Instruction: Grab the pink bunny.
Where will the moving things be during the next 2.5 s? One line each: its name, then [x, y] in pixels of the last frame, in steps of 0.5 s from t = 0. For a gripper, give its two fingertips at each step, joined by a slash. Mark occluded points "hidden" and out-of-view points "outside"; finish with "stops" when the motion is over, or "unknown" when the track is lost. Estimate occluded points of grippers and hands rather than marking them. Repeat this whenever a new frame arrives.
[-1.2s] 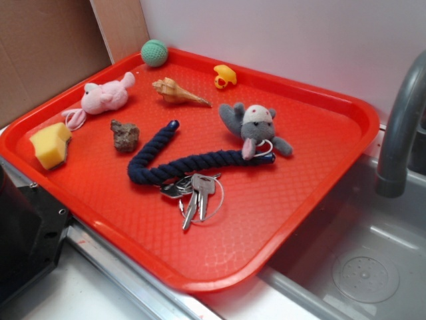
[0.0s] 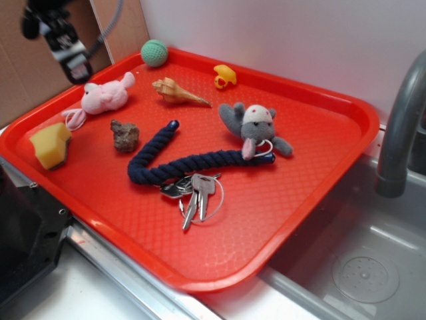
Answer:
brown rock: [125, 136] [125, 136] [125, 137] [133, 133] stops
robot's right gripper: [85, 73]/[99, 94] [99, 100]/[113, 124] [107, 102]/[123, 126] [110, 100]/[126, 120] [113, 103]/[125, 116] [108, 108]/[119, 121]

